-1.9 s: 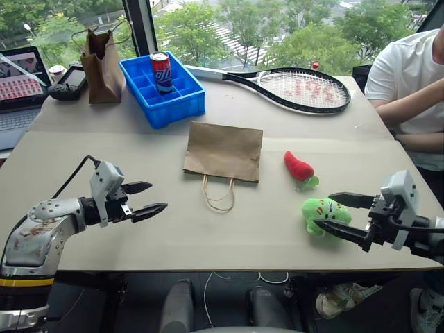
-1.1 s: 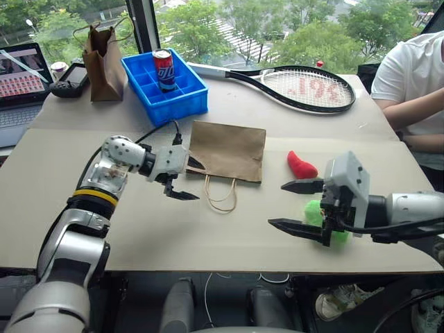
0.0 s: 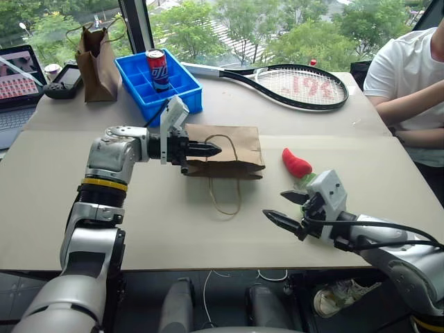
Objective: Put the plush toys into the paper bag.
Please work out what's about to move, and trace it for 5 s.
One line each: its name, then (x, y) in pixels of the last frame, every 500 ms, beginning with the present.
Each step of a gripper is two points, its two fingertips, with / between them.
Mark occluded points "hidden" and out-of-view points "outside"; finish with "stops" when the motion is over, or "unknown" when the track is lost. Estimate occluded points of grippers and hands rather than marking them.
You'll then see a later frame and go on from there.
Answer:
brown paper bag: (224, 153) (227, 163) (232, 171) (228, 159) (225, 167) (225, 166) (226, 166) (226, 165) (228, 166) stops
green plush toy: (325, 216) (325, 216) (325, 216) (325, 216) (325, 216) (323, 214) (320, 213) (315, 198) (276, 188) (237, 179) (230, 172)
left gripper: (221, 148)/(222, 151) (239, 155)/(239, 158) (252, 129)/(253, 131) (259, 74)/(261, 77) (257, 115)/(259, 117) (262, 125)/(263, 127) (266, 134)/(267, 137) (269, 142)/(270, 144) (272, 140)/(273, 142) (275, 137)/(276, 139) (265, 136)/(266, 138)
right gripper: (280, 194)/(262, 211) (251, 179)/(242, 187) (234, 176)/(226, 185) (239, 180)/(229, 191) (237, 177)/(228, 185) (267, 187)/(260, 194) (297, 197)/(292, 203) (319, 194)/(317, 198) (278, 185)/(276, 189) (238, 176)/(234, 180) (271, 180)/(256, 183)

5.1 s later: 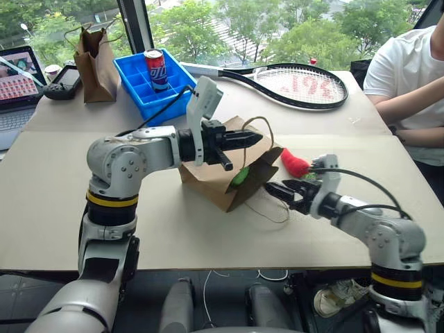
brown paper bag: (230, 165) (228, 164) (226, 164) (226, 162) (231, 154) (235, 150) (236, 153) (235, 153) (232, 154) (228, 155) (224, 157)
green plush toy: (230, 171) (228, 168) (227, 167) (225, 166) hidden hidden hidden hidden hidden hidden (228, 155)
red chili plush toy: (300, 169) (298, 166) (294, 180) (258, 183) (240, 168) hidden (234, 168) (233, 168) (232, 168) hidden hidden
left gripper: (262, 135)/(263, 137) (260, 136)/(261, 138) (260, 135)/(261, 138) (265, 137)/(265, 140) (268, 142)/(268, 144) (264, 142)/(264, 144) (260, 140)/(261, 142) (257, 137)/(258, 139) (243, 128)/(244, 131) (225, 119)/(229, 123) (207, 110)/(214, 115)
right gripper: (282, 181)/(263, 185) (300, 164)/(288, 169) (296, 185)/(291, 190) (259, 187)/(256, 191) (236, 164)/(233, 168) (240, 163)/(235, 167) (255, 184)/(246, 194) (261, 208)/(251, 220) (256, 199)/(254, 203) (260, 164)/(257, 170) (264, 128)/(261, 137)

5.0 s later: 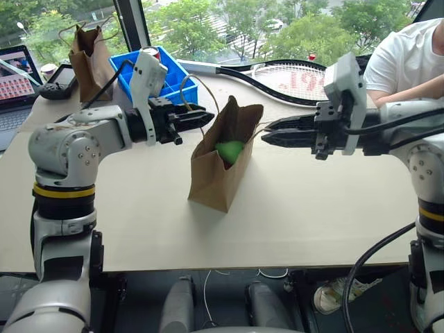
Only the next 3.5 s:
brown paper bag: (224, 157) (224, 157) (224, 157) (227, 156) (230, 155) (241, 148) (255, 180) (249, 194)
left gripper: (207, 110)/(214, 115) (193, 123)/(209, 137) (192, 152)/(213, 170) (202, 164)/(218, 181) (210, 162)/(216, 169) (212, 147)/(214, 149) (215, 166)/(217, 169) (207, 183)/(210, 187)
right gripper: (264, 128)/(261, 137) (261, 130)/(257, 142) (245, 150)/(243, 155) (230, 161)/(228, 163) (225, 166)/(223, 168) (270, 187)/(268, 189) (352, 200)/(351, 203) (348, 195)/(346, 196)

